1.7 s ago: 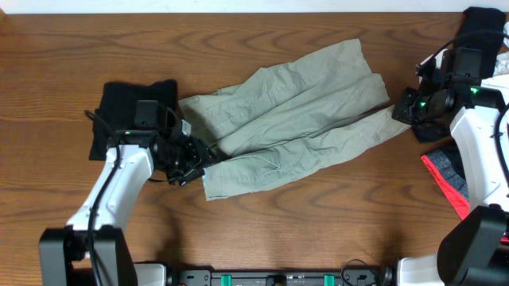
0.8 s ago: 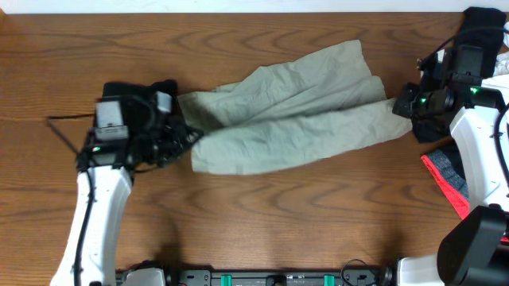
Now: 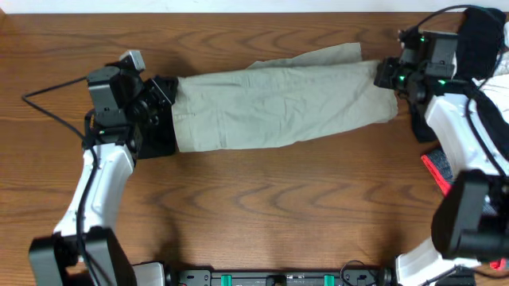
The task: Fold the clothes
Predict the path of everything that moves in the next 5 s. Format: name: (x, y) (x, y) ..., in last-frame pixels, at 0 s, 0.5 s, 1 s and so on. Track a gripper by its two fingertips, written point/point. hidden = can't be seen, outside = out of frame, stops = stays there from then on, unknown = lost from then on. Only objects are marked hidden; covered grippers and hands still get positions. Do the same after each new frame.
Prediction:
khaki green shorts: (285, 102) (282, 99) (274, 95) (274, 95) (276, 97) (286, 107) (297, 119) (309, 122) (313, 122) (314, 122) (317, 120)
robot's left gripper: (173, 77)/(174, 77) (182, 77)/(182, 77) (171, 65)/(171, 65) (164, 59)/(166, 58) (203, 82)/(206, 82) (210, 99)/(213, 98) (220, 105)/(223, 105) (243, 99)/(249, 100) stops
robot's right gripper: (379, 64)/(379, 64) (362, 62)/(372, 64) (364, 59)/(397, 65) (348, 57)/(365, 56) (335, 67)/(340, 66) (330, 104)/(337, 104) (357, 144)/(363, 145) (360, 147)/(367, 148) (354, 136)/(363, 138) (315, 104)/(322, 103) (328, 101)/(342, 101)

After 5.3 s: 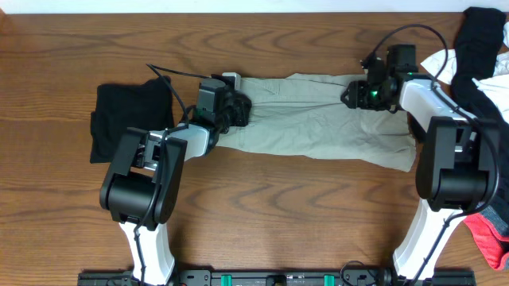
khaki green shorts: (320, 118) (317, 118) (314, 118) (311, 118) (310, 117) (308, 119) (310, 123) (315, 124) (290, 116) (265, 115) (263, 115)
robot's left gripper: (245, 104)/(251, 104) (236, 103)/(242, 103) (233, 103)/(239, 103) (231, 104)/(241, 103) (231, 104)/(241, 103) (230, 103)/(239, 103) (223, 99)/(233, 99) (217, 125)/(227, 123) (181, 124)/(191, 120) stops
robot's right gripper: (344, 98)/(360, 100) (362, 96)/(383, 101) (387, 106)/(414, 115) (378, 134)/(405, 147) (371, 118)/(396, 131) (365, 126)/(365, 126) (410, 123)/(410, 123) (376, 107)/(376, 107) (296, 109)/(296, 109) (252, 121)/(252, 121) (266, 105)/(266, 105)

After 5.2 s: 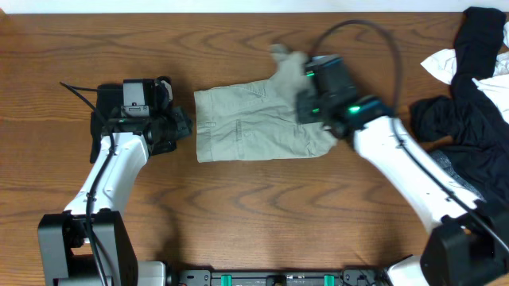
khaki green shorts: (268, 114) (281, 119) (293, 124) (306, 130) (306, 130) (309, 130) (298, 131) (283, 132) (274, 133) (267, 133) (262, 133)
robot's left gripper: (181, 124)/(192, 121) (181, 125)/(192, 121) (180, 132)/(194, 127) (183, 124)/(205, 117) (207, 119)/(225, 117) (223, 120)/(236, 120) (231, 132)/(232, 132) (202, 123)/(202, 123) (191, 131)/(191, 131) (186, 130)/(187, 130) (182, 132)/(183, 132)
robot's right gripper: (309, 100)/(309, 100) (368, 117)/(368, 117) (392, 131)/(407, 138) (369, 117)/(380, 120) (345, 144)/(353, 145) (342, 147)/(351, 148) (342, 147)/(350, 148) (337, 143)/(352, 145) (340, 133)/(356, 135) (342, 132)/(357, 134) (334, 136)/(348, 137)

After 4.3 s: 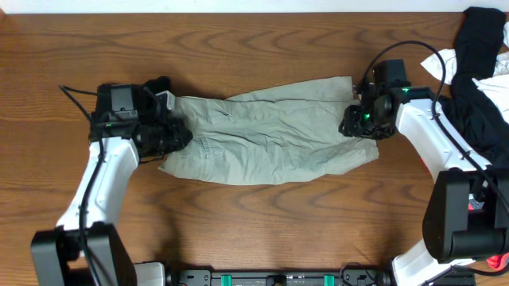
khaki green shorts: (270, 133) (264, 133) (258, 133) (256, 133) (256, 133) (256, 130) (256, 116) (251, 111) (249, 115) stops
robot's left gripper: (189, 135)/(190, 135) (181, 131)/(182, 131) (183, 131)/(184, 131) (179, 131)/(180, 131) stops
robot's right gripper: (340, 129)/(356, 131) (339, 138)/(353, 140) (333, 135)/(347, 136) (332, 95)/(349, 95) (332, 103)/(348, 103) (335, 103)/(335, 103) (340, 58)/(340, 58) (320, 42)/(320, 42) (307, 56)/(311, 55) (305, 67)/(335, 65) (308, 74)/(323, 70)

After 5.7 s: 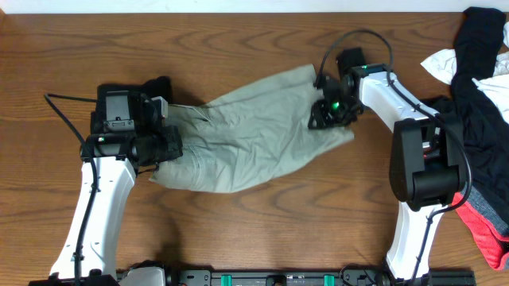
khaki green shorts: (249, 133) (249, 143) (264, 145) (282, 143) (294, 139) (304, 134) (311, 132) stops
robot's left gripper: (179, 143)/(180, 142) (179, 148)/(180, 148) (209, 125)/(209, 124) (262, 133)/(263, 133) (275, 126)/(275, 126) (299, 117)/(304, 118) (336, 125)/(355, 132) (266, 122)/(286, 123) (248, 125)/(270, 126) stops
robot's right gripper: (310, 131)/(322, 129) (309, 157)/(323, 156) (310, 158)/(324, 157) (309, 161)/(323, 158) (312, 152)/(332, 149) (336, 129)/(359, 128) (370, 118)/(398, 120) (371, 116)/(402, 118) (338, 136)/(359, 138) (339, 132)/(344, 132) (336, 127)/(336, 127)

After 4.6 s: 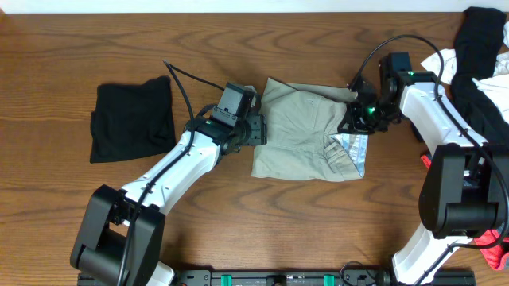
khaki green shorts: (310, 132) (310, 131) (312, 130) (311, 130) (308, 131) (309, 132) (312, 132) (315, 132) (319, 134) (324, 140) (306, 139)
robot's left gripper: (248, 128)/(269, 128) (248, 128)/(269, 128) (247, 128)/(269, 129) (247, 129)/(268, 129) (247, 129)/(268, 129) (247, 129)/(268, 129) (248, 130)/(266, 131) (257, 117)/(271, 120) (291, 152)/(303, 157) (299, 164)/(311, 169) (270, 143)/(282, 145)
robot's right gripper: (339, 129)/(341, 129) (342, 120)/(342, 120) (375, 122)/(380, 123) (350, 135)/(362, 136) (341, 151)/(342, 151) (354, 141)/(355, 141) (372, 139)/(373, 140) (339, 90)/(340, 90) (318, 108)/(319, 108) (317, 118)/(320, 119) (335, 99)/(341, 100)

